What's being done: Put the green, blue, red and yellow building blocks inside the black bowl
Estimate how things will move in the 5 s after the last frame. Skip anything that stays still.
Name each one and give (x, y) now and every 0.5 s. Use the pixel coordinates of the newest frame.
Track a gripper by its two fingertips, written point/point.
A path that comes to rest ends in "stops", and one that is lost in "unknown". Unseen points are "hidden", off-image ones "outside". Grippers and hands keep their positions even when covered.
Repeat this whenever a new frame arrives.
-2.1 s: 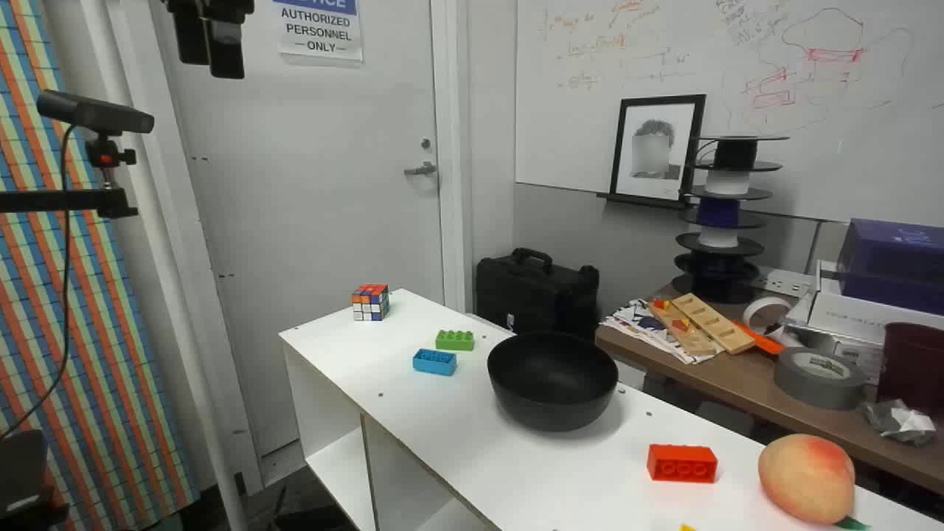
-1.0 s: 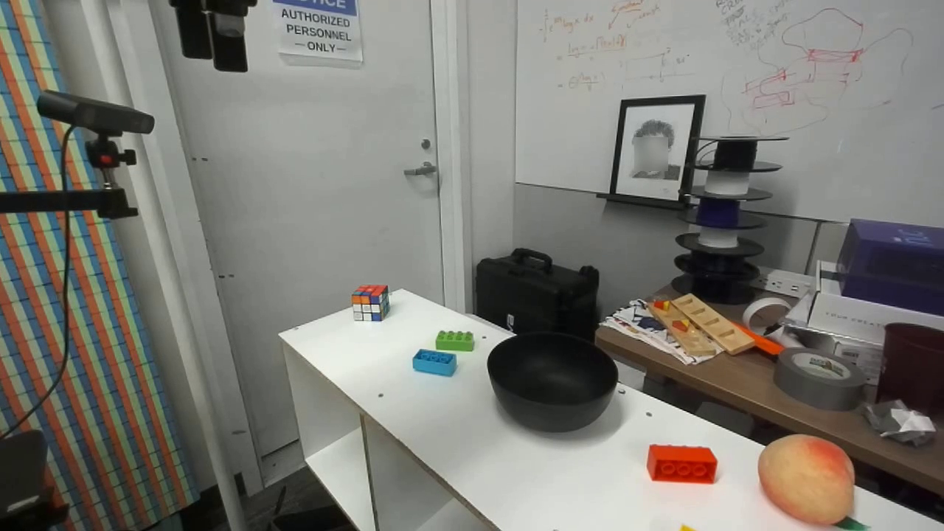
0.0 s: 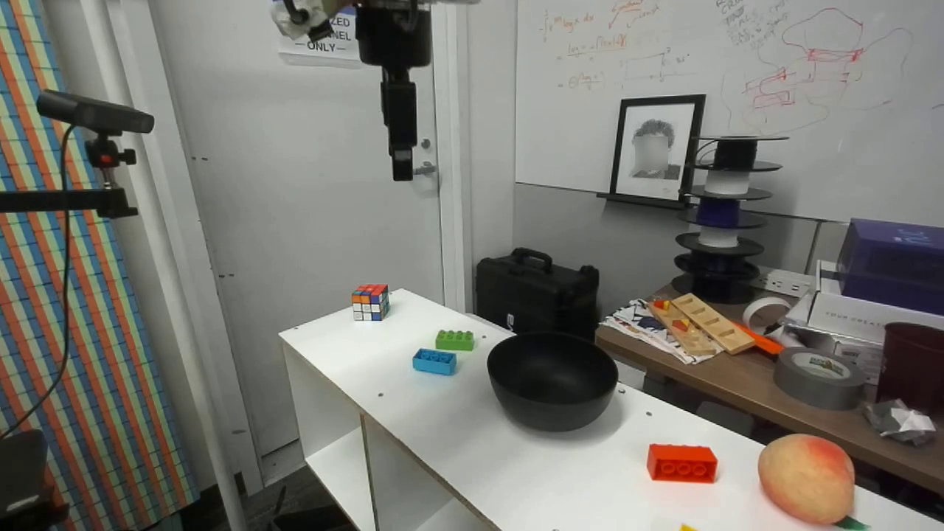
green building block: (454, 341) (454, 341) (454, 341) (454, 341) (454, 341) (454, 341) (454, 341) (454, 341) (452, 341) (476, 329) (503, 315)
gripper: (405, 179)/(399, 157) (451, 246)/(453, 218) (461, 286)/(469, 259) (450, 315)/(458, 291) (461, 338)/(467, 314) (465, 340)/(469, 316) (454, 345)/(458, 322) (448, 349)/(452, 330) (446, 348)/(448, 339) (448, 307)/(449, 299) (496, 254)/(496, 247)

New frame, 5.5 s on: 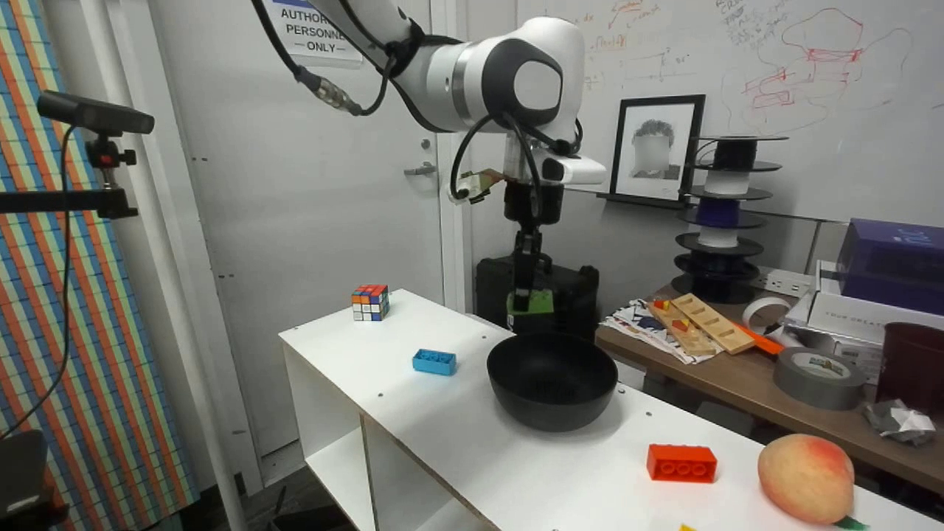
green building block: (529, 302) (532, 326) (534, 369) (535, 398) stops
blue building block: (434, 361) (434, 361) (434, 361) (434, 361) (434, 361) (434, 361) (434, 361) (434, 361) (434, 361) (434, 361) (437, 334)
gripper: (522, 311)/(523, 302) (524, 337)/(525, 327) (538, 336)/(536, 316) (483, 283)/(485, 264) (453, 296)/(471, 277) (429, 323)/(451, 304) (425, 346)/(445, 325) (429, 357)/(447, 334) (431, 376)/(447, 352) (440, 373)/(448, 360) (441, 360)/(445, 351)

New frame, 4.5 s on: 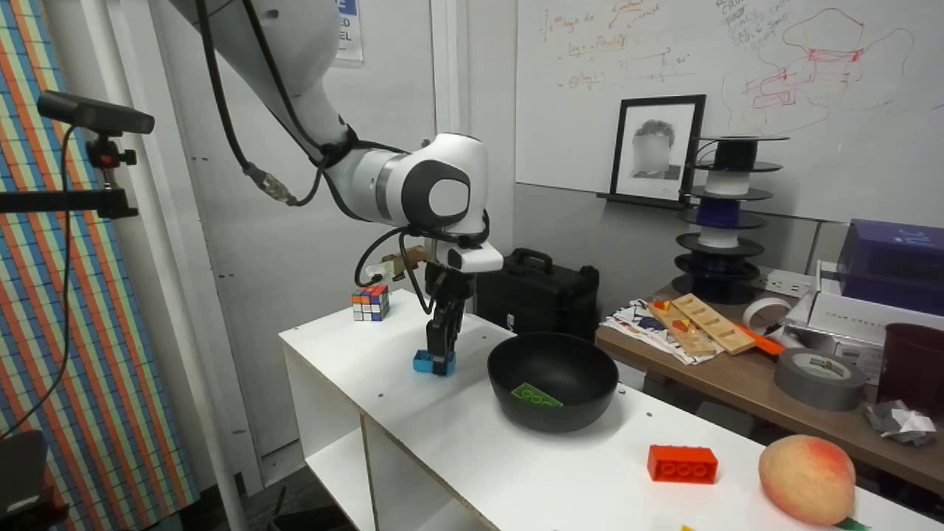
blue building block: (434, 361) (437, 331) (471, 323) (520, 326) (545, 343) (549, 374) (550, 383) stops
gripper: (440, 373)/(447, 361) (442, 356)/(446, 347) (470, 295)/(474, 286) (533, 331)/(539, 318) (559, 339)/(573, 315) (567, 298)/(585, 264) (565, 310)/(583, 276) (628, 357)/(631, 313) (725, 480)/(705, 408) (706, 488)/(683, 421) (662, 458)/(648, 419)

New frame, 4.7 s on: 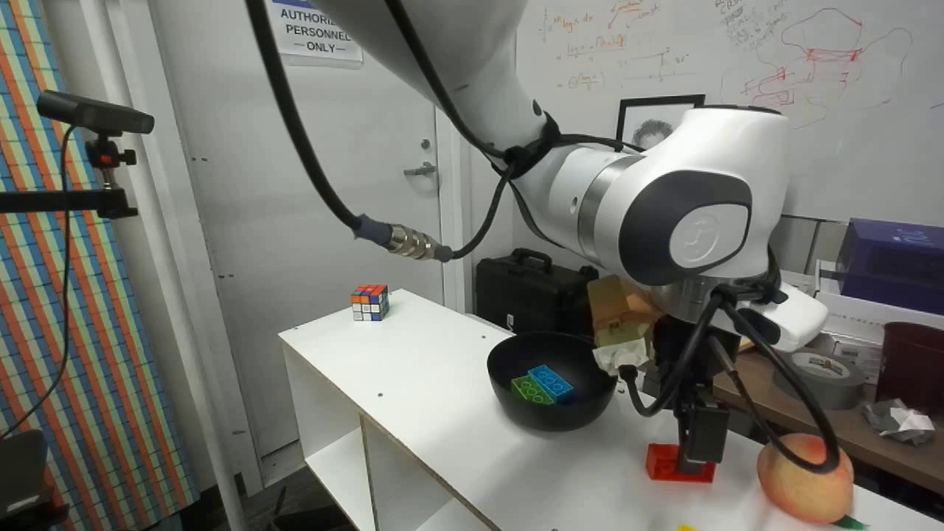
red building block: (681, 463) (700, 467) (717, 471) (724, 473) (720, 469) (720, 469) (720, 469) (720, 469) (720, 469) (714, 476) (703, 404)
gripper: (688, 473)/(666, 413) (657, 462)/(647, 438) (674, 475)/(670, 466) (676, 454)/(671, 444) (661, 374)/(656, 364) (688, 409)/(688, 372) (702, 451)/(734, 411) (673, 458)/(724, 435) (670, 478)/(721, 456) (688, 476)/(710, 466) (683, 462)/(698, 455)

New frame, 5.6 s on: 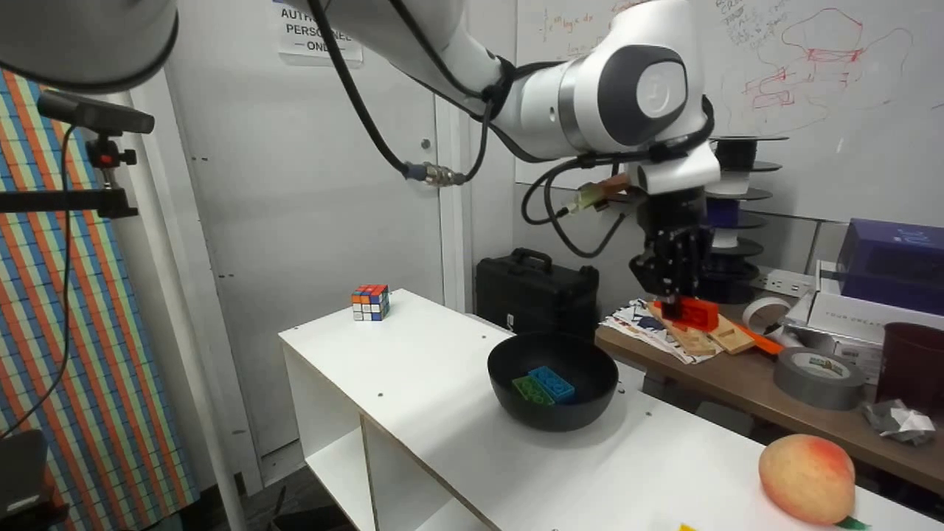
red building block: (689, 311) (608, 300) (580, 340) (570, 383) stops
gripper: (675, 317)/(687, 309) (592, 296)/(600, 289) (557, 330)/(564, 324) (556, 351)/(570, 334) (599, 360)/(634, 337) (623, 407)/(690, 391) (624, 473)/(729, 481) (621, 442)/(726, 445) (629, 452)/(742, 469) (661, 513)/outside outside

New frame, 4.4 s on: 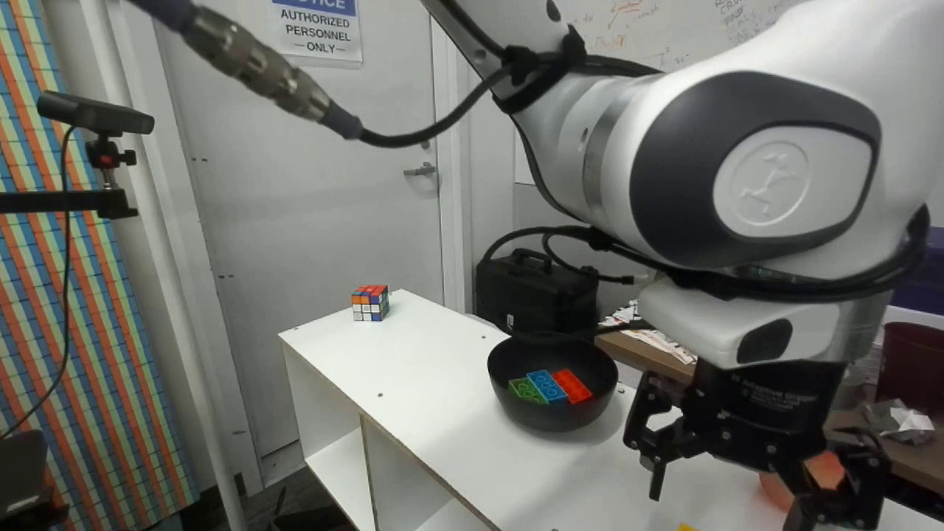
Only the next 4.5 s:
yellow building block: (689, 530) (689, 530) (689, 530) hidden (717, 524) (656, 423) (600, 367) (568, 377) (559, 391) (559, 391)
gripper: (658, 497)/outside outside outside outside (692, 529)/outside (653, 398)/(688, 407) (580, 365)/(607, 369) (551, 353)/(593, 358) (569, 324)/(640, 331) (559, 260)/(639, 273)

